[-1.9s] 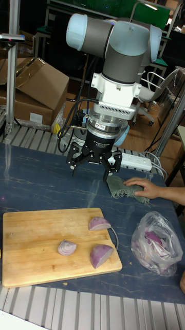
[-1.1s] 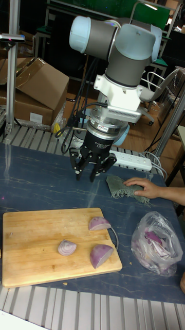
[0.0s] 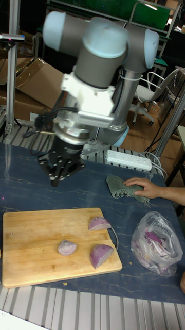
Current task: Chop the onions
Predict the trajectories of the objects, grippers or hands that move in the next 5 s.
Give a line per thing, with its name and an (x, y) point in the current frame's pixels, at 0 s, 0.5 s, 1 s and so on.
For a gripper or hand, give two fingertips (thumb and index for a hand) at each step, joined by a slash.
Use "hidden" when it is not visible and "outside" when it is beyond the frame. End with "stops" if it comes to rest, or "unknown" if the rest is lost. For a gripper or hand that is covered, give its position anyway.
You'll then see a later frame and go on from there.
black two-finger gripper: (53, 186)/(56, 186) (43, 191)/(45, 191) (38, 194)/(41, 194) (39, 194)/(41, 195) (40, 194)/(43, 195) (35, 197)/(37, 197) (28, 199)/(30, 199) (21, 200)/(24, 201) (9, 204)/(11, 205) (3, 210)/(5, 211) (2, 217)/(4, 217)
hand on the left: (134, 194)/(126, 185) (134, 194)/(126, 185) (134, 194)/(126, 185) (134, 194)/(126, 185) (134, 194)/(126, 185) (134, 194)/(125, 186) (130, 197)/(119, 194) (127, 200)/(114, 201) (115, 208)/(101, 206) (109, 212)/(96, 209) (110, 214)/(99, 210)
hand on the right: outside outside outside outside outside outside outside (154, 263)/(135, 275) (132, 263)/(115, 273) (121, 263)/(105, 271) (119, 264)/(105, 272)

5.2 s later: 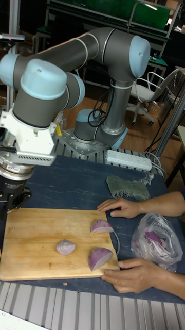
steel kitchen knife: hidden hidden hidden hidden hidden (0, 251) (9, 239) (23, 220) (34, 213) (42, 224) (48, 233)
black two-finger gripper: (2, 220)/(4, 220) (0, 225)/(1, 226) (0, 227)/(1, 227) (0, 226)/(1, 226) (0, 223)/(0, 224) (0, 220)/(0, 221) (7, 213)/(8, 213) (19, 202)/(21, 202) (30, 199)/(32, 200) (38, 209)/(40, 209) (43, 216)/(46, 217)
hand on the right: (119, 264)/(104, 272) (118, 264)/(104, 272) (118, 264)/(104, 272) (118, 264)/(104, 272) (118, 264)/(104, 272) (118, 264)/(104, 272) (118, 265)/(105, 271) (120, 266)/(106, 269) stops

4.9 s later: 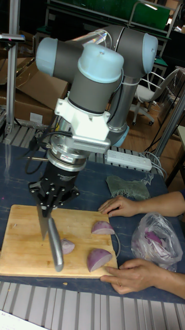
steel kitchen knife: (49, 233) (43, 233) (38, 233) (44, 235) (57, 238) (66, 240) (69, 244) (72, 248) (70, 251) (69, 253) (68, 255)
wooden cutting board: (57, 242) (55, 243) (53, 243) stops
small pale onion piece: (65, 246) (64, 247) (62, 247) stops
purple onion wedge: (103, 228) (100, 227) (97, 225) stops
large purple onion wedge: (99, 259) (97, 258) (96, 256) stops
black two-finger gripper: (44, 216)/(47, 217) (40, 216)/(42, 217) (35, 217)/(38, 217) (41, 219)/(43, 219) (53, 222)/(56, 222) (61, 224)/(64, 225) (65, 228)/(67, 229) (67, 232)/(69, 232) (66, 234)/(68, 234) (65, 236)/(67, 237) (64, 238)/(66, 238)
hand on the left: (108, 215)/(102, 213) (105, 214)/(99, 212) (102, 212)/(96, 210) stops
hand on the right: (119, 267)/(105, 269) (119, 266)/(105, 266) (119, 264)/(105, 264) (118, 263)/(105, 264) (117, 263)/(106, 265) stops

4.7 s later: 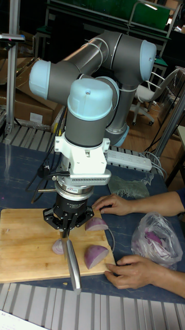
steel kitchen knife: (68, 254) (68, 256) (68, 257) (68, 260) (68, 262) (68, 263) (68, 263) (68, 264) (66, 264) (63, 263) (60, 263)
small pale onion piece: (61, 247) (61, 247) (61, 247) (61, 247) (61, 247) (61, 247) (61, 247) (61, 247) (59, 247) (55, 247) (52, 247)
black two-finger gripper: (64, 237)/(66, 238) (64, 239)/(66, 239) (64, 240)/(66, 241) (64, 242)/(66, 242) (64, 244)/(66, 244) (64, 245)/(66, 246) (64, 246)/(66, 246) (63, 247)/(65, 247) (61, 247)/(63, 247) (58, 247)/(60, 247) (55, 247)/(57, 247)

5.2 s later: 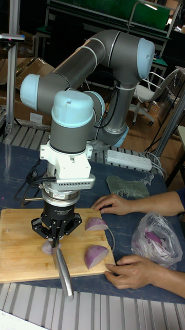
steel kitchen knife: (58, 263) (59, 258) (60, 253) (61, 248) (60, 240) (59, 235) (57, 233) (56, 233) (55, 233) stops
small pale onion piece: (51, 247) (50, 245) (49, 244) (48, 242) (48, 242) (48, 242) (48, 242) (48, 242) stops
black two-finger gripper: (54, 247)/(56, 247) (54, 242)/(57, 242) (55, 237)/(57, 237) (55, 231)/(58, 231) (55, 223)/(57, 223) (53, 219)/(55, 219) (51, 217)/(53, 218) (50, 217)/(52, 218) (49, 217)/(51, 217) stops
hand on the right: (116, 263)/(106, 265) (116, 263)/(106, 265) (116, 263)/(106, 265) (116, 263)/(106, 265) (116, 263)/(106, 265) (118, 254)/(108, 257) (121, 238)/(112, 244) (101, 238)/(93, 243) (75, 237)/(69, 242) (55, 236)/(49, 241) (55, 236)/(49, 241)

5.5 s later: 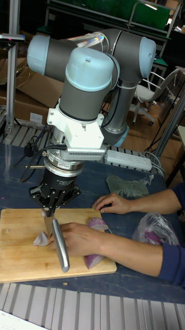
steel kitchen knife: (54, 233) (53, 232) (47, 225) (41, 217) (34, 208) (39, 205) (42, 205) (44, 206) (46, 207) (50, 209) (53, 211)
small pale onion piece: (46, 241) hidden hidden hidden hidden hidden hidden hidden (49, 245) stops
black two-finger gripper: (48, 216)/(50, 217) (47, 216)/(49, 216) (42, 209)/(44, 210) (36, 201)/(38, 202) (30, 193)/(33, 194) (35, 191)/(37, 192) (38, 191)/(41, 191) (40, 192)/(42, 192) (42, 193)/(44, 193) (46, 195)/(48, 195) (50, 196)/(52, 197)
hand on the left: (100, 211)/(95, 210) (100, 211)/(95, 210) (100, 211)/(95, 210) (100, 211)/(95, 210) (100, 211)/(95, 210) (100, 211)/(95, 210) (100, 211)/(95, 210) (100, 211)/(95, 210) (102, 210)/(97, 208) (111, 202)/(105, 199) (120, 194)/(113, 189)
hand on the right: (55, 235)/(48, 241) (48, 236)/(35, 244) (46, 236)/(34, 244) (46, 237)/(35, 243) (46, 238)/(37, 242) (47, 240)/(37, 244) (50, 240)/(41, 245) (54, 240)/(46, 245) (68, 238)/(61, 243) (119, 230)/(114, 236) (171, 222)/(168, 228)

